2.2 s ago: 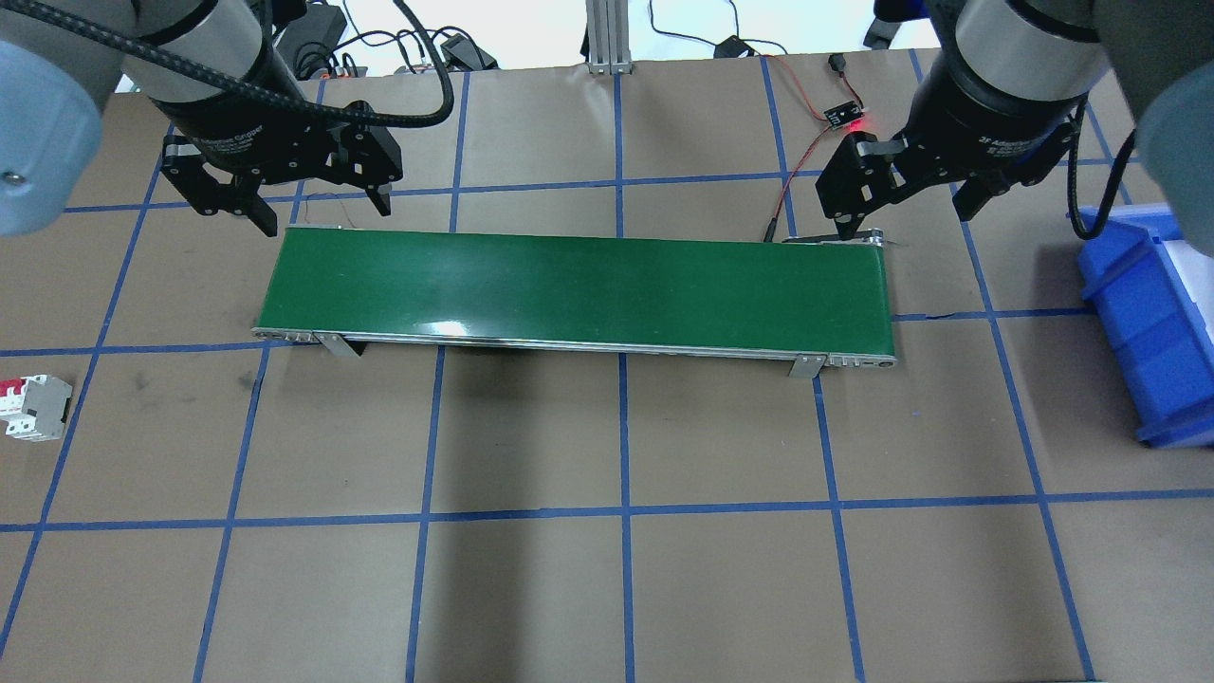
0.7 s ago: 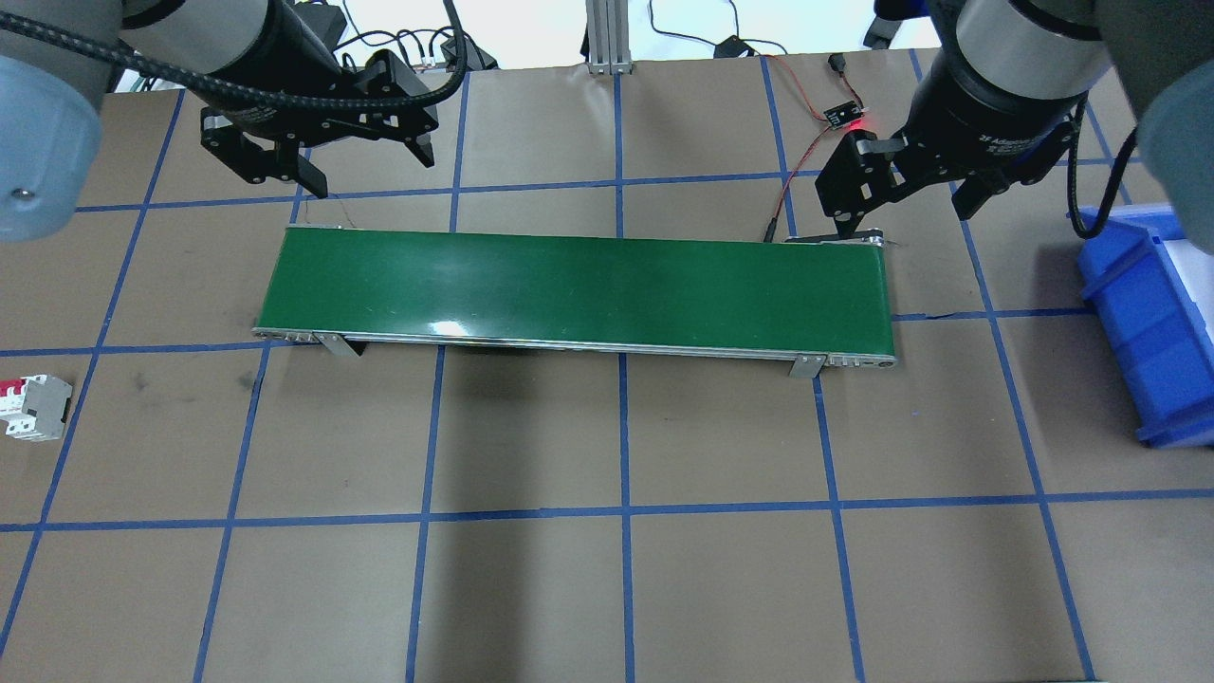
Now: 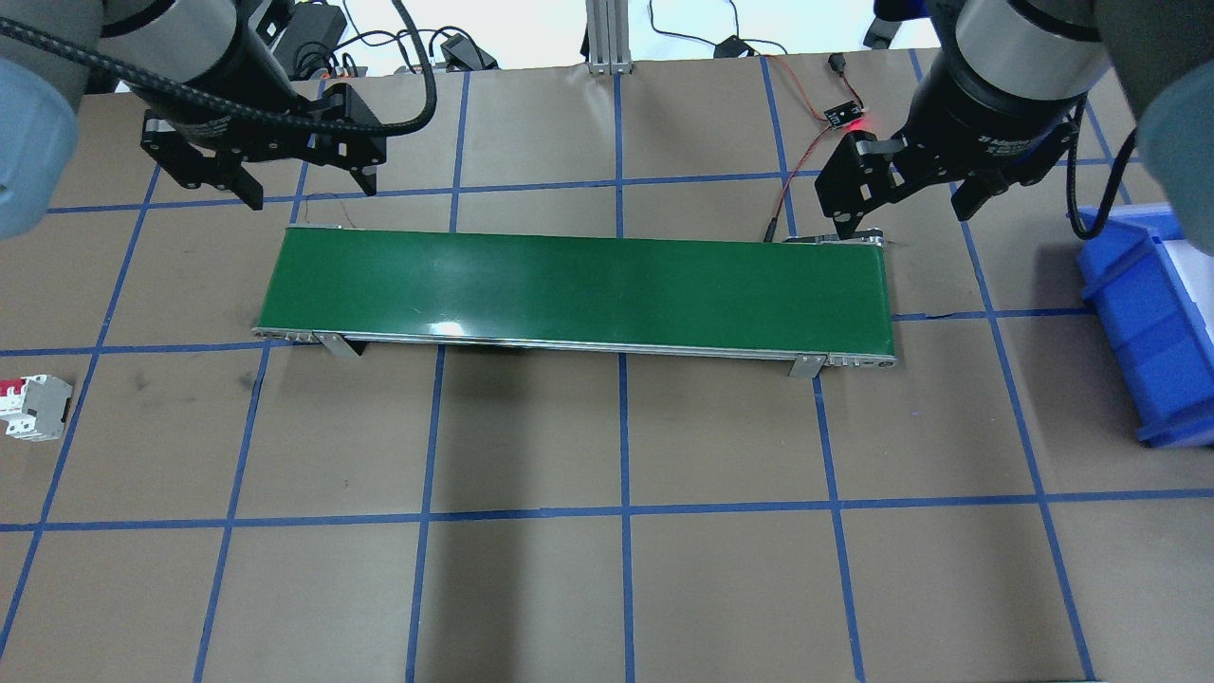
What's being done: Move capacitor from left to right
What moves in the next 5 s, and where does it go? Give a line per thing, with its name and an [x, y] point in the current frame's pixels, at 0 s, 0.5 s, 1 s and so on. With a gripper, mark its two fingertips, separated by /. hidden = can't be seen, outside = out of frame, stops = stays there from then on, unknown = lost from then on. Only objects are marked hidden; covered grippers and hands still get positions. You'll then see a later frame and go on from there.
robot's left gripper: [274, 197]/[377, 181] [133, 227]/[241, 210] outside/[12, 254] outside outside outside outside outside outside outside outside

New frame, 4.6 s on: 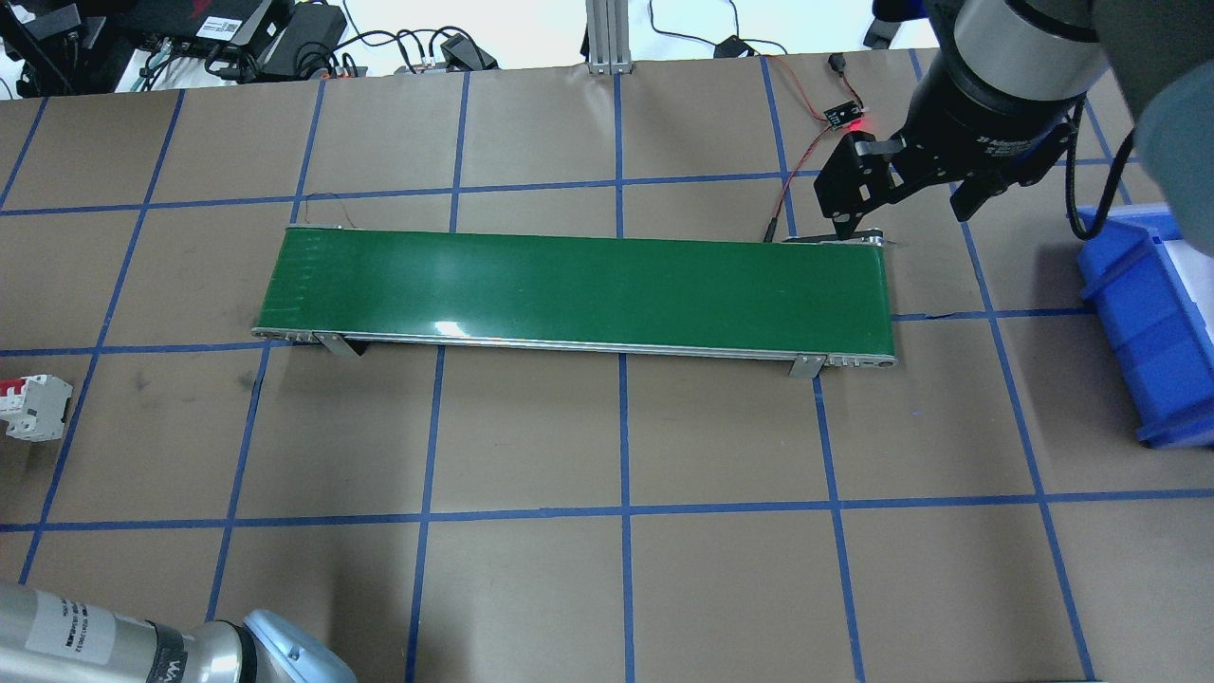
black cylindrical capacitor: hidden hidden hidden hidden hidden hidden hidden [248, 224] [282, 229] [313, 262] [328, 267]
robot's left gripper: outside outside outside outside outside outside [65, 241]/[95, 240] [231, 219]/[259, 219] [271, 221]/[296, 225] [301, 254]/[324, 258] [322, 267]/[345, 268]

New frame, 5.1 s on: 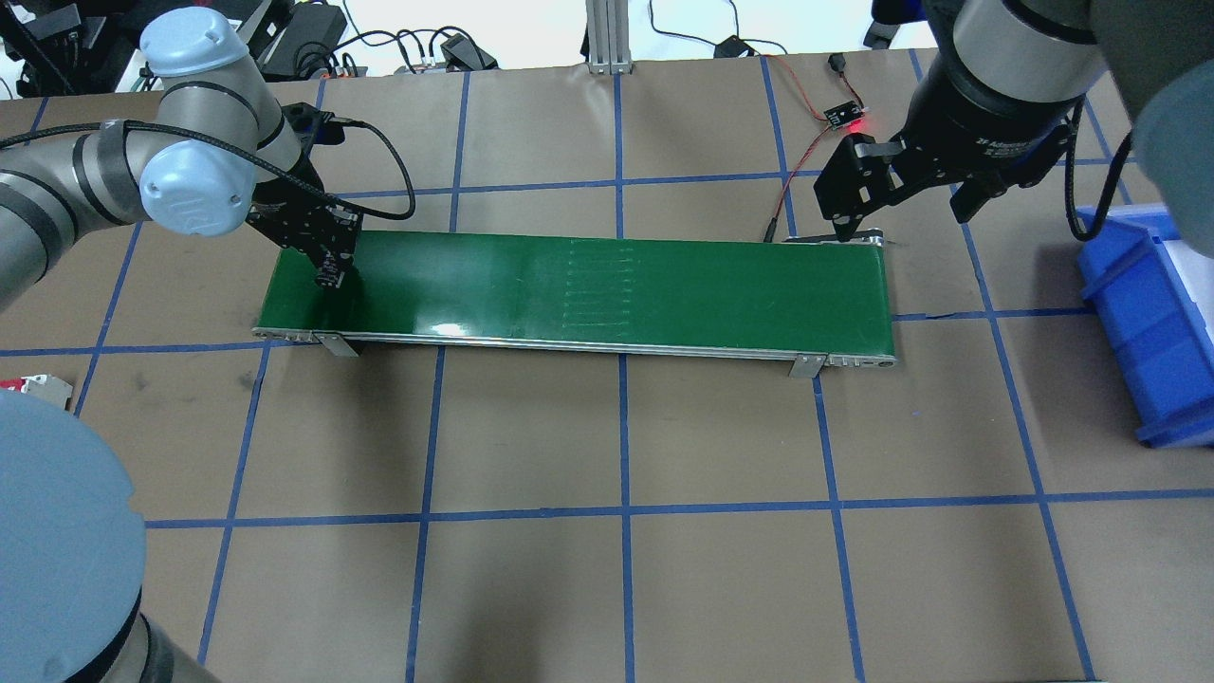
black cylindrical capacitor: [332, 268] [339, 264] [361, 264] [391, 266] [423, 267] [455, 268] [488, 269] [521, 270] [551, 271] [582, 272] [612, 273]
robot's left gripper: [323, 267]/[346, 269] [326, 258]/[351, 258] [305, 237]/[380, 237] [263, 255]/[357, 255] [275, 260]/[378, 259] [302, 235]/[402, 229] stops
robot's right gripper: [844, 231]/[951, 213] [844, 231]/[952, 213] [844, 231]/[951, 213] [845, 231]/[952, 213] [846, 226]/[953, 209] [815, 232]/[909, 219] [754, 261]/[828, 256] [764, 274]/[827, 272] [772, 281]/[834, 280] [763, 282]/[822, 285] [759, 282]/[819, 290]

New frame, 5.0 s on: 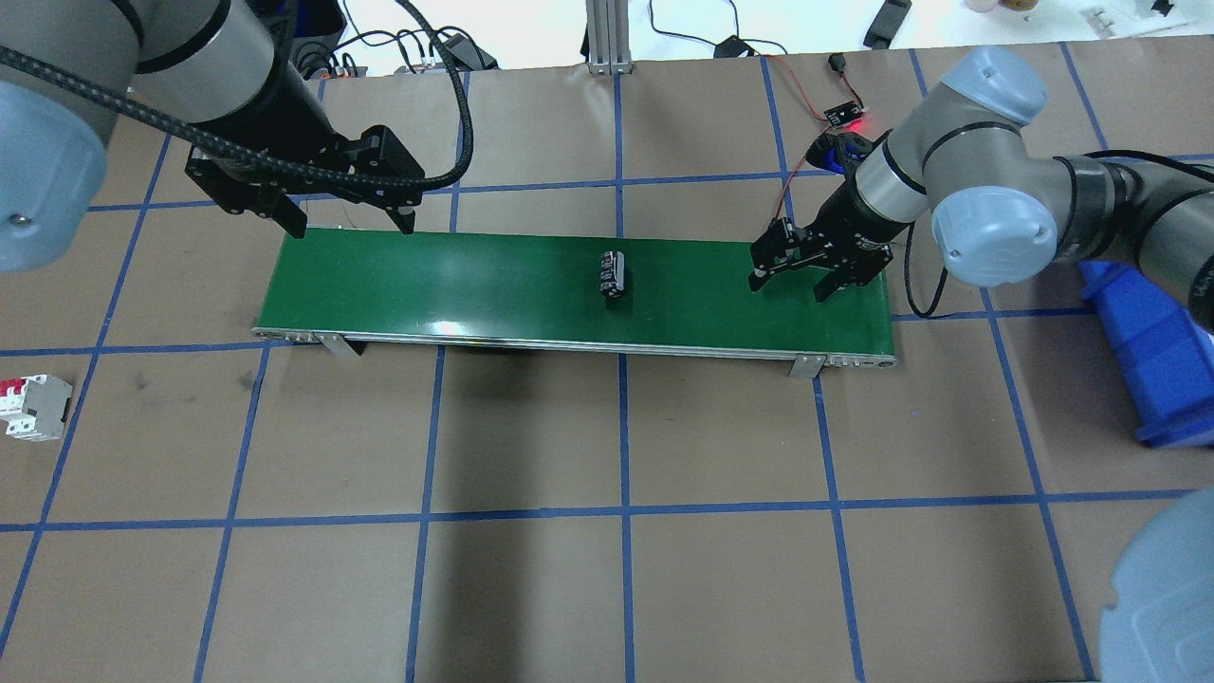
black cylindrical capacitor: [613, 273] [648, 275] [681, 276] [712, 278] [745, 280] [772, 279] [831, 234] [1033, 203] [1177, 224] [1209, 268] [1208, 310]
robot's right gripper: [758, 282]/[818, 291] [757, 280]/[816, 290] [750, 272]/[810, 284] [731, 271]/[792, 282] [730, 278]/[792, 284] [757, 289]/[787, 289] [805, 250]/[830, 247] [988, 207]/[1014, 197] [1202, 218]/outside outside outside

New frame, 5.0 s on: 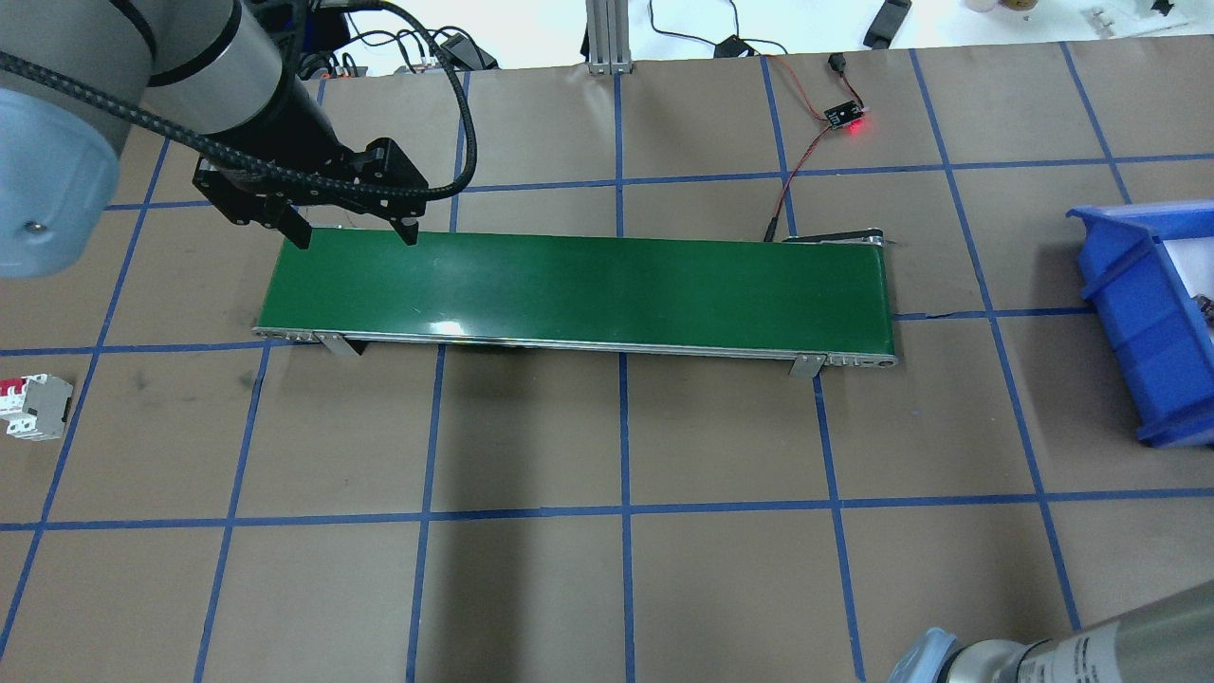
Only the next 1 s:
robot's right gripper: outside [1141, 218]/[1203, 171] [926, 221]/[1013, 193]

